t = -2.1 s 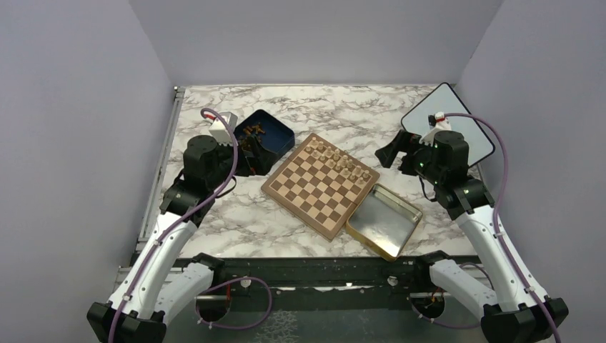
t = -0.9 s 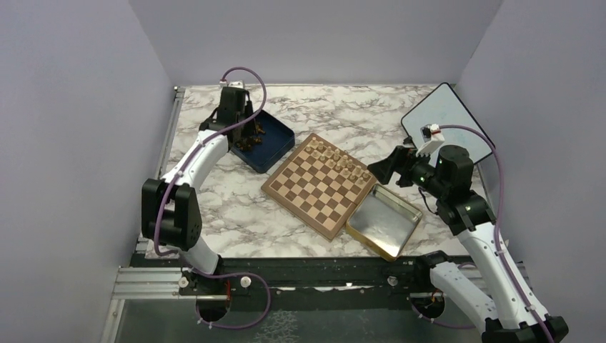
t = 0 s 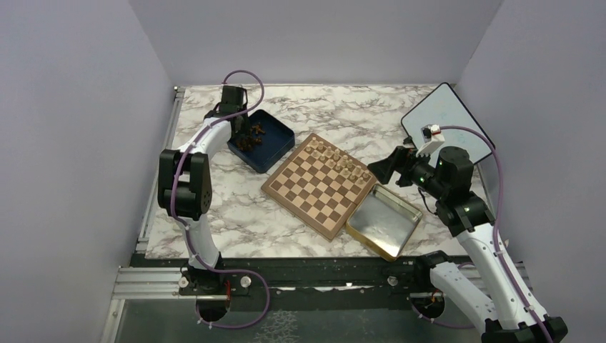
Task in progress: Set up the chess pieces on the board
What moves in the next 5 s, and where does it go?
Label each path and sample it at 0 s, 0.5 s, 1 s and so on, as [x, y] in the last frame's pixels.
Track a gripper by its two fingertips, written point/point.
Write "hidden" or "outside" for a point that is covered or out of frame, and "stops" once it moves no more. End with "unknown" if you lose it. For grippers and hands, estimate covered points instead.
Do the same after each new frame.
dark chess piece: [242, 135] [242, 135] [242, 135] [242, 135] [241, 133] hidden [284, 160] hidden hidden hidden hidden
robot's left gripper: [237, 133]/[244, 132] [238, 134]/[244, 133] [240, 141]/[245, 140] [242, 141]/[244, 141] [240, 130]/[243, 130] [253, 128]/[256, 127] [287, 164]/[290, 164] [306, 191]/[309, 192] [300, 195]/[303, 196] stops
robot's right gripper: [370, 165]/[390, 164] [370, 165]/[390, 164] [370, 165]/[390, 164] [370, 165]/[390, 164] [370, 165]/[390, 164] [370, 168]/[391, 168] [371, 173]/[392, 174] [371, 177]/[392, 178] stops

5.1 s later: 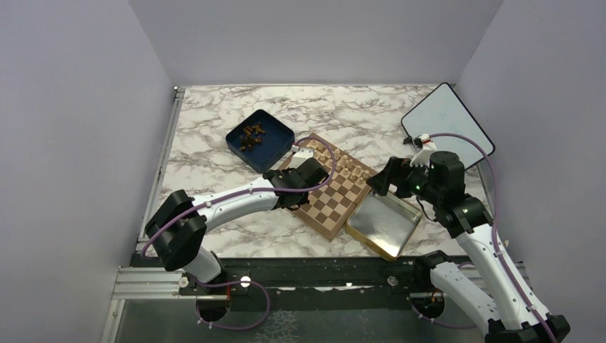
robot's left gripper: [297, 195]/[299, 195] [297, 194]/[300, 195] [298, 194]/[300, 194] [297, 194]/[300, 194] [293, 194]/[305, 195] [288, 171]/[301, 171] [252, 137]/[263, 135] [244, 130]/[251, 129] [247, 134]/[253, 133] stops

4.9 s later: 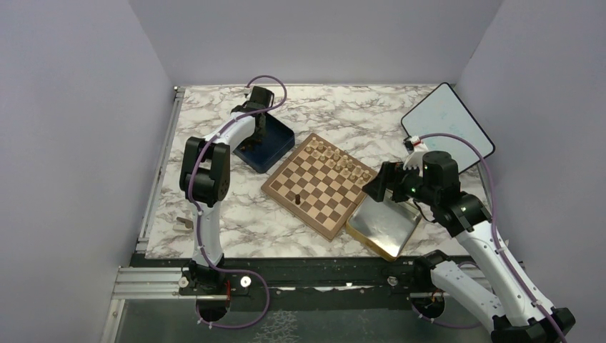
dark chess piece: [252, 141] [252, 141] [252, 141] [250, 132] hidden [282, 182] [287, 186] [289, 190] stops
robot's left gripper: [250, 138]/[255, 138] [249, 137]/[254, 137] [251, 137]/[253, 137] [253, 126]/[254, 126] [276, 152]/[277, 153] [280, 178]/[282, 178] [287, 178]/[289, 178] [289, 184]/[291, 184] [289, 187]/[290, 187] stops

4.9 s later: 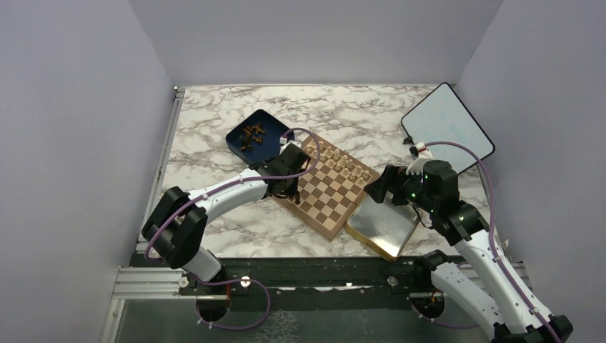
robot's left gripper: [290, 189]/[292, 190] [288, 189]/[293, 189] [289, 188]/[292, 188] [290, 189]/[293, 190] [288, 185]/[296, 186] [280, 156]/[290, 157] [243, 132]/[251, 131] [240, 133]/[247, 132] stops

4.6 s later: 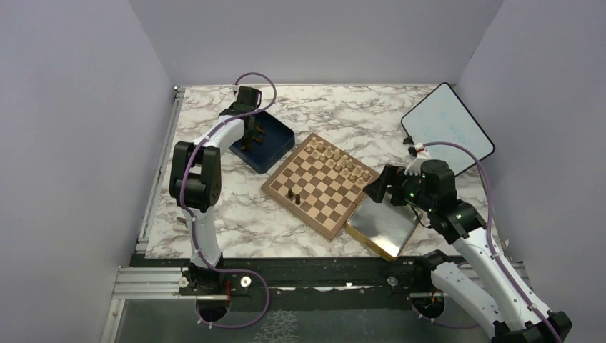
robot's left gripper: [241, 134]/[247, 133] [240, 135]/[245, 135] [238, 134]/[243, 134] [238, 137]/[242, 137] [240, 137]/[241, 137] [247, 127]/[249, 127] [265, 129]/[267, 129] [300, 163]/[301, 163] [308, 190]/[310, 190] [313, 192]/[315, 192] [309, 196]/[310, 197]

